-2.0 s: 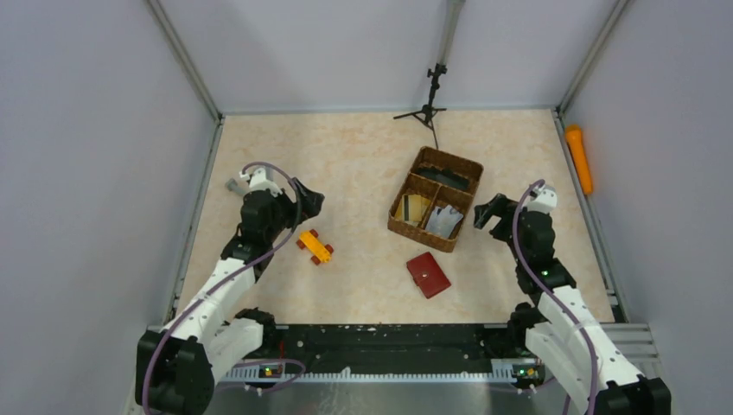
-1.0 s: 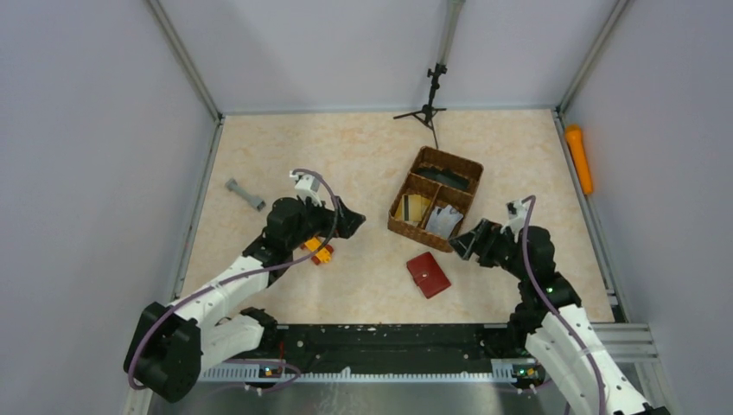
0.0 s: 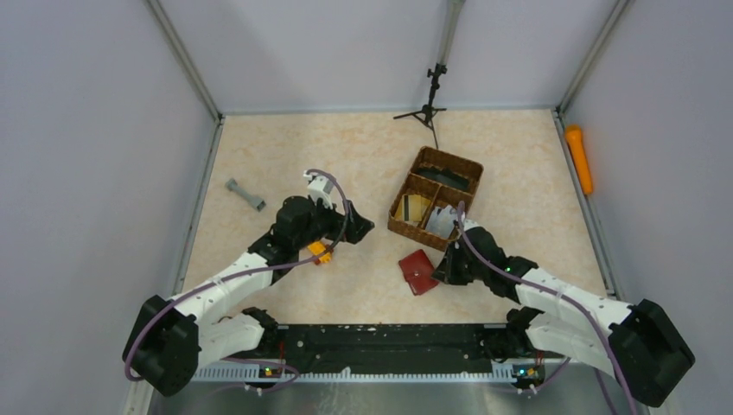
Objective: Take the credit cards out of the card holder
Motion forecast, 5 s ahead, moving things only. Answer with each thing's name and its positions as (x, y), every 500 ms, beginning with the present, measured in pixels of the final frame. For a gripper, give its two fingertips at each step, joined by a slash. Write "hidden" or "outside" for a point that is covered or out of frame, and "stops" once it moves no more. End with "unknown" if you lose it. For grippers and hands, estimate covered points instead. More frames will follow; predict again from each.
red card holder: (419, 272) (410, 255) (394, 238) (389, 238) (388, 238) (388, 240) (389, 241) (389, 243) (391, 243) (406, 234) (402, 236)
robot's left gripper: (349, 217)/(373, 223) (356, 230)/(377, 236) (366, 238)/(378, 243) (377, 240)/(378, 240) (377, 240)/(377, 240) (373, 237)/(378, 238) (366, 248)/(379, 246) (373, 245)/(386, 242) (381, 244)/(381, 244) (363, 250)/(364, 250) (364, 248)/(383, 249)
robot's right gripper: (435, 275)/(435, 275) (425, 259)/(425, 259) (410, 244)/(410, 244) (406, 245)/(406, 245) (402, 250)/(409, 242) (401, 247)/(401, 247) (401, 244)/(401, 244) (395, 251)/(396, 251) (399, 249)/(399, 249) (415, 244)/(415, 244) (408, 244)/(408, 244)

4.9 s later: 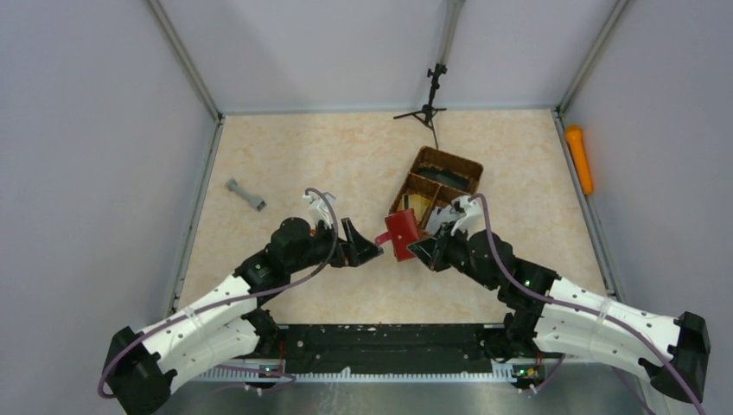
red card holder: (403, 235) (392, 241) (368, 259) (365, 262) (368, 251) (382, 232) (390, 222) (393, 220) (394, 219) (395, 218) (397, 232)
robot's left gripper: (362, 248)/(382, 249) (373, 243)/(376, 243) (365, 245)/(365, 245) (370, 253)/(370, 253) (372, 234)/(372, 234) (378, 214)/(378, 214) (390, 203)/(390, 203) (389, 201)/(389, 201) (390, 203)/(390, 203) (385, 206)/(385, 206) (372, 232)/(372, 232)
robot's right gripper: (411, 244)/(411, 244) (400, 250)/(400, 250) (394, 252)/(416, 248) (393, 262)/(417, 258) (401, 257)/(422, 256) (404, 246)/(412, 256) (398, 241)/(398, 264) (396, 235)/(392, 260) (396, 225)/(389, 248) (400, 234)/(400, 234) (412, 245)/(412, 245)

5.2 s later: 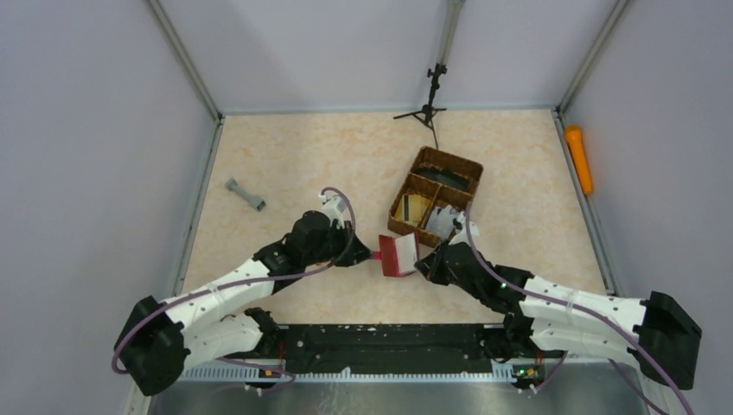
red card holder: (399, 255) (392, 265) (389, 267) (389, 267) (388, 266) (389, 265) (392, 267) (395, 269) stops
robot's left gripper: (372, 253)/(372, 253) (362, 271)/(362, 271) (363, 273)/(363, 273) (361, 274)/(361, 274) (361, 274)/(362, 274) (363, 275)/(363, 275) (372, 279)/(372, 279) (374, 274)/(374, 274) (356, 284)/(373, 286) (373, 287)/(383, 287) (377, 278)/(377, 278)
robot's right gripper: (418, 263)/(418, 263) (412, 271)/(416, 271) (406, 272)/(411, 271) (406, 271)/(409, 271) (403, 271)/(406, 270) (402, 271)/(411, 270) (397, 271)/(417, 269) (414, 271)/(414, 271) (418, 279)/(418, 279) (421, 282)/(421, 282) (425, 286)/(442, 286)

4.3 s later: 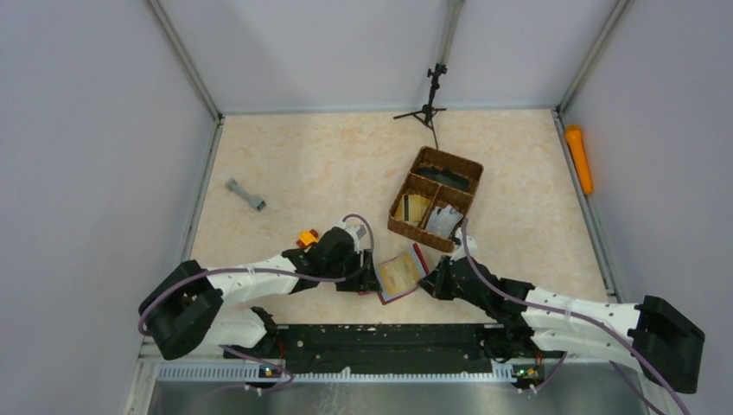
robot's left gripper: (365, 289)/(381, 289) (377, 282)/(377, 282) (377, 278)/(377, 278) (377, 278)/(377, 278) (376, 274)/(389, 277) (385, 271)/(393, 272) (392, 269)/(395, 269) (387, 270)/(389, 271) (389, 276)/(392, 276) stops
robot's right gripper: (421, 282)/(421, 282) (422, 285)/(428, 285) (420, 281)/(437, 278) (408, 281)/(415, 280) (404, 277)/(408, 277) (404, 280)/(407, 280) (408, 283)/(410, 283) (420, 281)/(425, 280) (413, 281)/(419, 280) stops

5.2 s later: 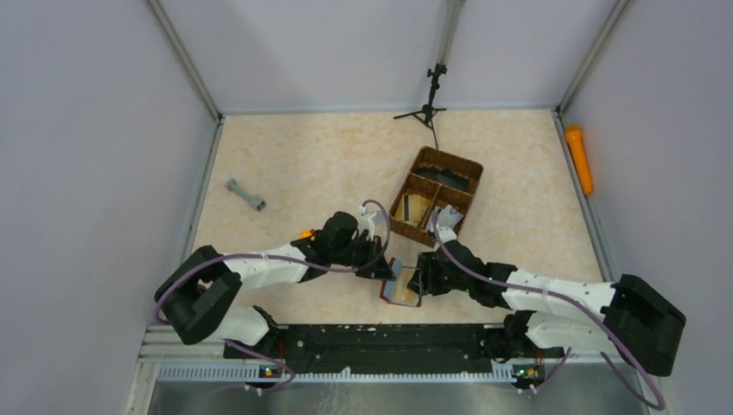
red card holder: (402, 284) (401, 281) (402, 273) (403, 265) (404, 262) (410, 262) (413, 263) (410, 264) (406, 265) (394, 266) (383, 267)
gold credit card: (404, 285) (402, 281) (401, 273) (402, 265) (403, 262) (403, 260) (404, 261) (404, 263) (404, 262) (410, 244) (416, 226)
robot's left gripper: (394, 277)/(395, 277) (394, 276)/(394, 276) (390, 265)/(390, 265) (390, 258)/(390, 258) (392, 257)/(392, 257) (392, 256)/(392, 256) (391, 257)/(391, 257) (391, 260)/(391, 261) (387, 259)/(387, 259) (380, 255)/(380, 255) (361, 258)/(361, 258)
robot's right gripper: (409, 284)/(420, 282) (403, 281)/(418, 279) (403, 277)/(411, 278) (410, 269)/(412, 270) (412, 263)/(412, 264) (417, 261)/(416, 261) (416, 262)/(416, 262) (413, 264)/(413, 264) (416, 263)/(416, 263) (421, 257)/(421, 257) (427, 232)/(427, 232)

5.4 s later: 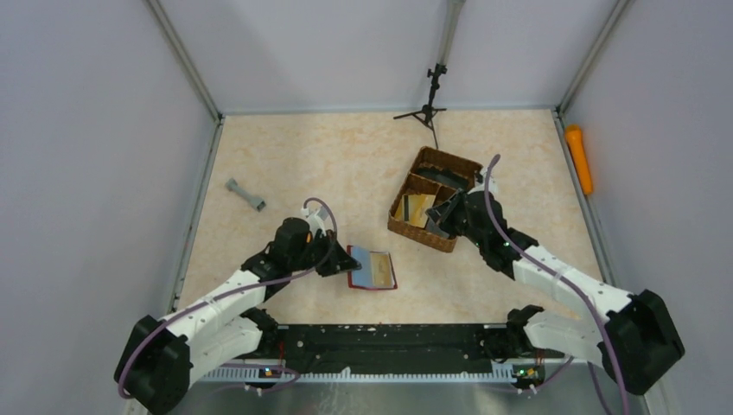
red card holder: (372, 268) (372, 271) (372, 274) (368, 273) (366, 273) (373, 277) (378, 276) (381, 266) (385, 251) (392, 243) (393, 242)
robot's left gripper: (360, 265)/(360, 265) (360, 269)/(360, 269) (359, 270)/(359, 270) (355, 268)/(355, 268) (356, 266)/(356, 266) (365, 269)/(365, 269) (380, 275)/(380, 275) (372, 258)/(372, 258) (376, 246)/(376, 246) (378, 239)/(378, 239) (376, 240)/(376, 240)
robot's right gripper: (429, 210)/(429, 210) (421, 199)/(421, 199) (415, 196)/(422, 200) (410, 200)/(422, 204) (392, 270)/(400, 269) (390, 281)/(394, 281) (388, 282)/(391, 282) (390, 275)/(411, 275) (412, 257)/(429, 260) (417, 247)/(428, 250) (416, 247)/(416, 247)

